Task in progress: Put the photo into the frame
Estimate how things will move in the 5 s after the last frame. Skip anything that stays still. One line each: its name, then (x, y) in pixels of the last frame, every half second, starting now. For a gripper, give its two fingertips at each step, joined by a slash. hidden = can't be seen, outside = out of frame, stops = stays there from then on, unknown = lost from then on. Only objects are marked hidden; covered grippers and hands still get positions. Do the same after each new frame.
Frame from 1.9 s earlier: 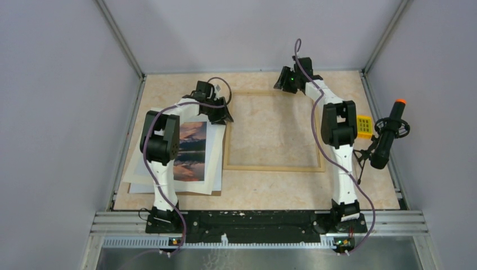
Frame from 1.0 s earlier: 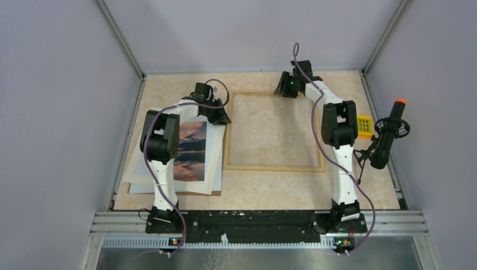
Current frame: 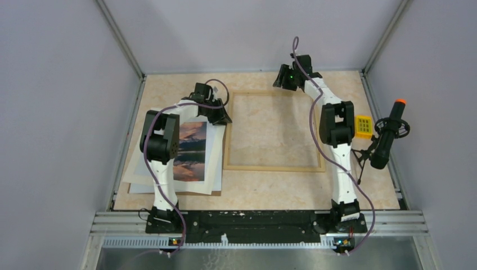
robot's left gripper: (227, 124)/(231, 121) (227, 124)/(231, 121) (228, 124)/(232, 122) (228, 124)/(231, 122) (228, 124)/(231, 122) (228, 124)/(231, 122) (228, 124)/(231, 122) (229, 124)/(232, 122) (221, 120)/(234, 114) (219, 143)/(232, 138) (231, 170)/(243, 165)
robot's right gripper: (273, 86)/(281, 88) (273, 88)/(281, 90) (273, 92)/(282, 94) (274, 93)/(283, 94) (275, 94)/(283, 96) (275, 95)/(283, 96) (274, 96)/(282, 97) (272, 99)/(281, 100) (282, 103)/(298, 101) (266, 162)/(278, 151) (284, 163)/(296, 163)

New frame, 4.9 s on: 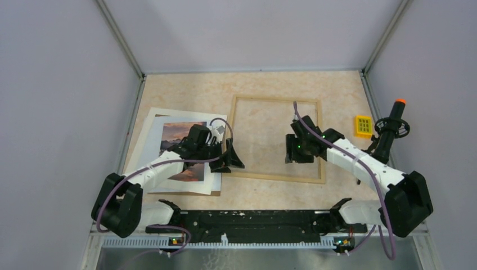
wooden picture frame: (275, 138) (275, 138) (275, 138) (274, 138) (272, 136) (271, 132) stops
robot's left gripper: (231, 170)/(244, 166) (227, 166)/(241, 161) (229, 165)/(241, 160) (230, 167)/(242, 162) (229, 165)/(241, 160) (230, 155)/(243, 150) (216, 152)/(227, 142) (217, 154)/(228, 144) (221, 148)/(233, 141) (223, 137)/(235, 130) (226, 124)/(234, 120)
robot's right gripper: (287, 161)/(298, 161) (276, 176)/(286, 184) (276, 179)/(282, 188) (285, 176)/(288, 182) (284, 175)/(285, 178) (287, 167)/(287, 170) (286, 160)/(286, 161) (280, 149)/(287, 159) (296, 143)/(313, 144) (291, 103)/(309, 106) (300, 88)/(315, 92)

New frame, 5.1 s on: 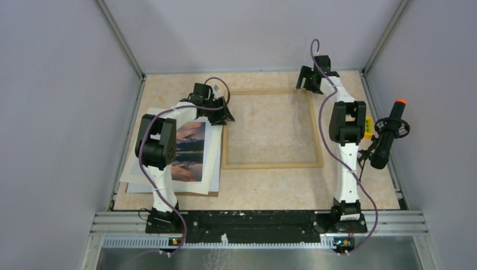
robot's left gripper: (226, 123)/(234, 120) (229, 126)/(236, 123) (233, 127)/(239, 124) (235, 128)/(239, 125) (237, 128)/(242, 126) (240, 129)/(244, 127) (242, 130)/(245, 128) (246, 131)/(253, 125) (235, 153)/(249, 145) (244, 183)/(260, 171) (252, 162)/(266, 151)
robot's right gripper: (297, 88)/(312, 92) (293, 88)/(307, 89) (294, 89)/(307, 90) (295, 92)/(307, 92) (295, 92)/(306, 91) (291, 95)/(301, 91) (290, 96)/(300, 91) (296, 98)/(308, 94) (299, 98)/(313, 95) (293, 95)/(306, 96) (312, 105)/(326, 108)

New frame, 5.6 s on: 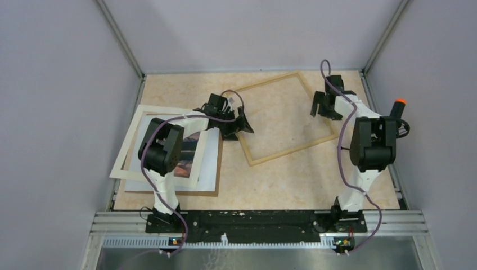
robot's left gripper: (238, 138)/(252, 131) (217, 140)/(230, 132) (214, 141)/(223, 131) (222, 140)/(227, 131) (227, 137)/(231, 129) (231, 137)/(235, 126) (236, 132)/(240, 121) (241, 131)/(244, 120) (242, 132)/(245, 120) (248, 135)/(250, 123) (247, 136)/(251, 123)
robot's right gripper: (316, 116)/(333, 119) (279, 114)/(297, 113) (247, 141)/(255, 139) (243, 148)/(249, 145) (244, 149)/(249, 147) (248, 148)/(249, 148) (251, 147)/(252, 146) (252, 144)/(252, 143) stops

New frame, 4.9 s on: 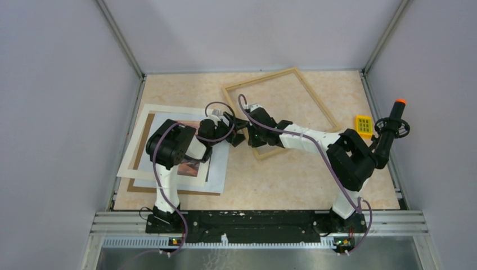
robot's left gripper: (248, 135)/(251, 122) (246, 140)/(251, 127) (250, 135)/(254, 123) (251, 132)/(254, 126) (251, 130)/(253, 127) (252, 129)/(254, 126) (252, 128)/(253, 125) (252, 129)/(253, 125) (249, 124)/(249, 117) (248, 120)/(248, 117) (248, 118)/(248, 116)
robot's right gripper: (251, 142)/(252, 142) (251, 141)/(252, 141) (251, 141)/(252, 141) (251, 141)/(251, 140) (246, 144)/(260, 140) (267, 145)/(282, 150) (266, 149)/(273, 158) (270, 152)/(271, 155) (270, 154)/(271, 157) (269, 153)/(272, 160) (268, 144)/(285, 148)

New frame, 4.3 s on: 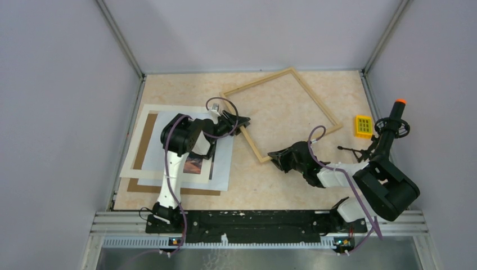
robot's left gripper: (249, 121)/(249, 117) (248, 119)/(248, 117) (248, 117)/(248, 115) (246, 112)/(246, 109) (245, 111)/(245, 109) (246, 110)/(245, 108) (245, 111)/(245, 109) stops
robot's right gripper: (270, 154)/(271, 157) (267, 148)/(281, 157) (274, 117)/(295, 117) (286, 72)/(304, 74) (304, 89)/(319, 94) (304, 92)/(316, 98) (306, 92)/(318, 97) (304, 93)/(315, 98) (299, 95)/(310, 99) (298, 97)/(309, 100) (295, 99)/(310, 100)

